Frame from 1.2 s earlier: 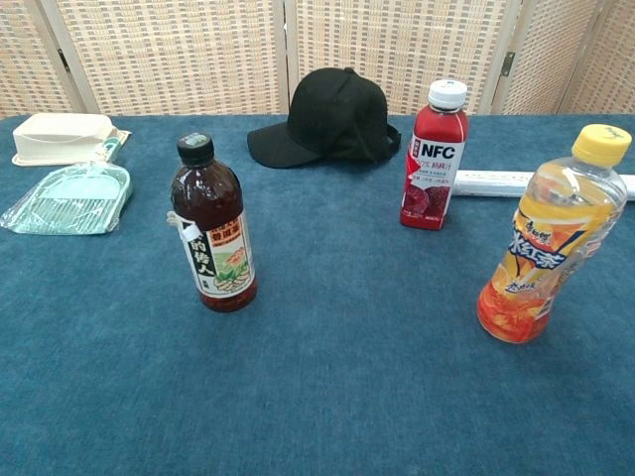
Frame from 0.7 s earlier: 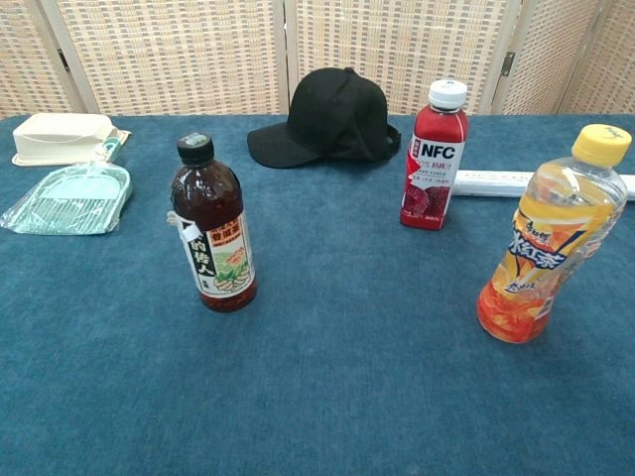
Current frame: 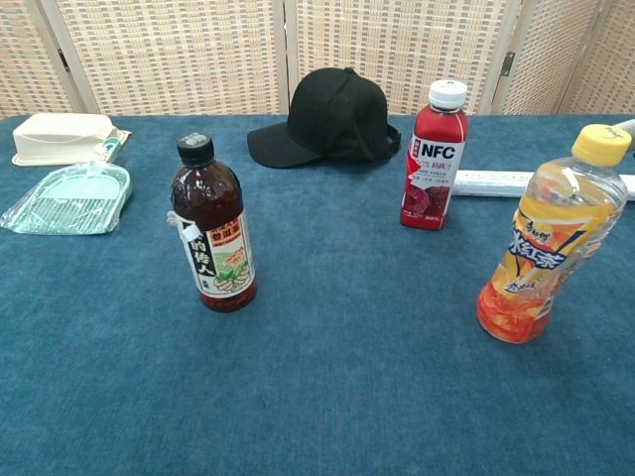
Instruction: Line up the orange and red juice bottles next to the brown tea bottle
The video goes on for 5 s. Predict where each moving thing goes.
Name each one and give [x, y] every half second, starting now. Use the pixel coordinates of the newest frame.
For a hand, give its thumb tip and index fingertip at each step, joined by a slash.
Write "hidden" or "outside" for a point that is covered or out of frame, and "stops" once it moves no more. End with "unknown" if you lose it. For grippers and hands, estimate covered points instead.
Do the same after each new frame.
orange drink bottle with yellow cap: [552, 237] [551, 237] [544, 236] [511, 228] [450, 195] [384, 193] [342, 207] [335, 214] stops
five-fingered robot hand: [633, 260]/[604, 131] [587, 274]/[533, 153] [538, 271]/[491, 168] [497, 259]/[464, 189] [434, 228]/[405, 160] [367, 222]/[343, 157] [327, 235]/[302, 170] [326, 247]/[293, 161] [377, 231]/[334, 86] [518, 163]/[478, 43] [557, 137]/[549, 20]

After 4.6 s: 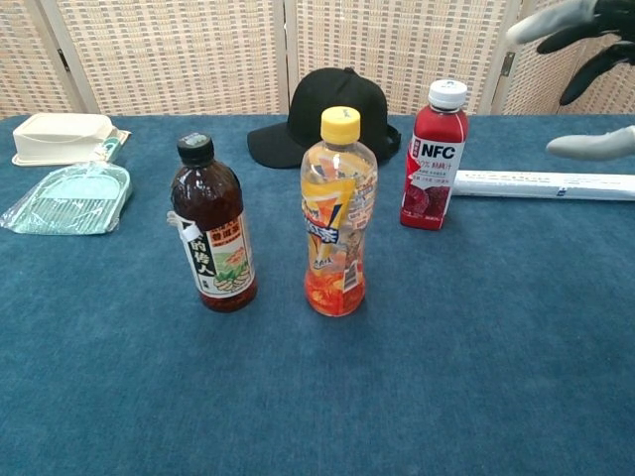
red NFC juice bottle: [434, 159] [434, 159] [434, 159] [434, 159] [435, 160] [439, 158] [468, 160] [489, 189] [485, 223] [477, 239] [475, 239]
five-fingered robot hand: [547, 148]/[507, 36] [560, 134]/[559, 17] [517, 143]/[527, 38] [457, 163]/[462, 75] [432, 172]/[435, 98] [427, 173]/[428, 109] [459, 180]/[455, 110] [481, 212]/[470, 147] [480, 247]/[458, 181] [476, 266]/[446, 196] [500, 262]/[462, 136]

